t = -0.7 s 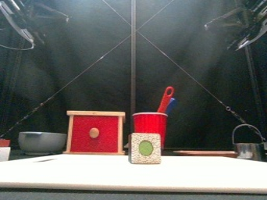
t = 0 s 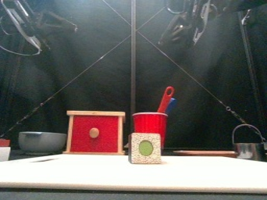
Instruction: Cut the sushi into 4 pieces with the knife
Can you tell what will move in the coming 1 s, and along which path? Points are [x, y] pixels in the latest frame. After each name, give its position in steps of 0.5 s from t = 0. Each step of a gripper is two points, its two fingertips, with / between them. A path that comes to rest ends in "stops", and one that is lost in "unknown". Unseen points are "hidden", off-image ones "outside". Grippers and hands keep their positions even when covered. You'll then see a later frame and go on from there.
robot's left gripper: [75, 31]/[75, 29] [78, 36]/[75, 30] [78, 38]/[75, 33]
robot's right gripper: [163, 39]/[162, 44] [161, 72]/[158, 79] [166, 97]/[160, 98]

